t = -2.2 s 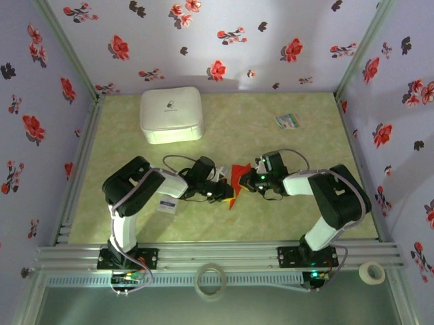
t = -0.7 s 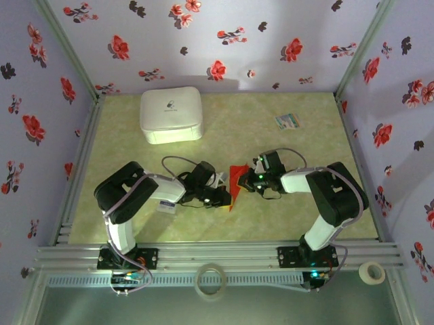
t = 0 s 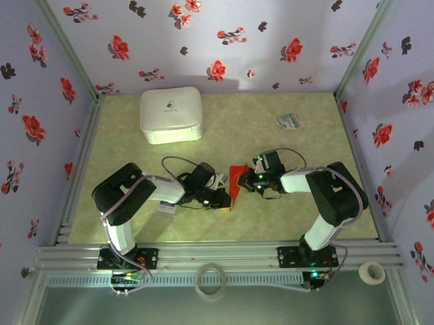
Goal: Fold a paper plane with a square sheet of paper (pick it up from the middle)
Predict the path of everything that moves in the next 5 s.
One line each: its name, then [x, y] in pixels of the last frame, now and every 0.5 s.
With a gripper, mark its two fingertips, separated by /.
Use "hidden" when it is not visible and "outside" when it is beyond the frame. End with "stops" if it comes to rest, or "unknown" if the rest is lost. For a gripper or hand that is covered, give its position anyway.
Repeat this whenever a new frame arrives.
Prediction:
robot's left gripper: [232, 207]/[233, 207] [231, 208]/[231, 208] [229, 211]/[229, 211] [228, 208]/[228, 208] [242, 193]/[242, 193] [239, 199]/[239, 199] [236, 205]/[236, 205] [226, 218]/[226, 218] [234, 192]/[234, 192] [234, 195]/[234, 195] [233, 197]/[233, 197]

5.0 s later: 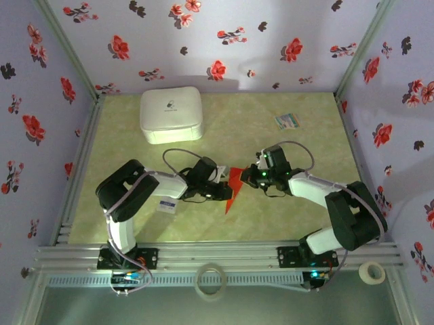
robot's left gripper: [233, 197]/[233, 197] [233, 198]/[233, 198] [233, 198]/[233, 198] [225, 202]/[225, 202] [233, 194]/[233, 194] [237, 194]/[237, 194] stops
robot's right gripper: [240, 179]/[241, 179] [236, 185]/[236, 185] [238, 180]/[238, 180] [240, 179]/[240, 179] [237, 185]/[238, 185] [237, 184]/[238, 185] [238, 185]/[238, 185] [243, 181]/[243, 181] [250, 174]/[250, 174] [253, 170]/[253, 171] [258, 166]/[258, 166]

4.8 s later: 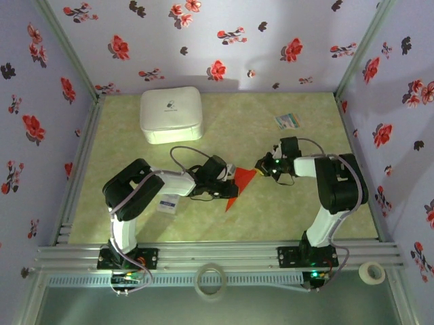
robot's left gripper: [238, 196]/[238, 196] [238, 196]/[238, 196] [238, 196]/[238, 196] [238, 197]/[238, 197] [238, 199]/[238, 199] [225, 215]/[225, 215] [217, 192]/[218, 192] [224, 191]/[227, 190] [226, 192]/[230, 191] [227, 193]/[231, 192] [230, 193]/[234, 192]
robot's right gripper: [256, 168]/[256, 168] [261, 157]/[261, 158] [246, 181]/[246, 181] [245, 181]/[245, 181] [245, 181]/[245, 181] [244, 181]/[244, 181] [247, 172]/[250, 175] [250, 184]/[253, 187] [247, 188]/[251, 192] [245, 191]/[249, 194] [242, 191]/[244, 193]

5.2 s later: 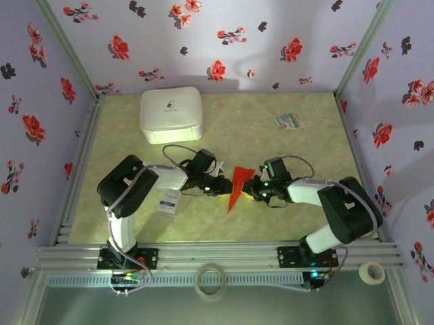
red folded paper: [239, 184] [238, 185] [236, 184] [228, 183] [220, 183] [216, 183] stops
robot's left gripper: [231, 193]/[234, 193] [234, 195]/[236, 195] [236, 196]/[238, 196] [226, 184]/[226, 184] [212, 188]/[212, 188] [215, 191]/[216, 191] [215, 192]/[217, 192] [213, 190]/[219, 191] [211, 186]/[219, 187] [211, 190]/[220, 191] [214, 192]/[221, 193]
robot's right gripper: [242, 191]/[244, 193] [242, 191]/[243, 192] [240, 190]/[242, 192] [243, 186]/[246, 188] [243, 187]/[246, 189] [229, 175]/[233, 179] [226, 180]/[227, 181] stops

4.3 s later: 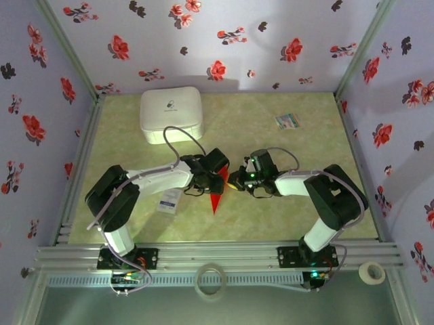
robot's left gripper: [211, 188]/[219, 189] [213, 192]/[221, 193] [215, 194]/[219, 194] [216, 194]/[219, 195] [216, 195]/[218, 195] [216, 191]/[216, 191] [213, 189]/[215, 189] [212, 190]/[216, 190] [211, 190]/[218, 190] [211, 190]/[221, 189] [209, 184]/[220, 182]
robot's right gripper: [227, 182]/[227, 182] [227, 182]/[227, 182] [227, 182]/[227, 182] [227, 182]/[227, 182] [232, 181]/[236, 184] [247, 179]/[252, 183] stops

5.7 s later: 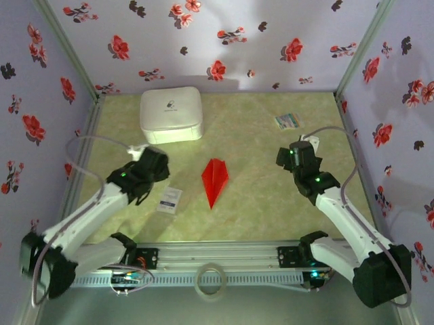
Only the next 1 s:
robot's left gripper: [141, 171]/[161, 165] [108, 173]/[133, 165] [115, 157]/[139, 153]
robot's right gripper: [286, 152]/[309, 158] [296, 155]/[317, 159] [290, 154]/[313, 158]

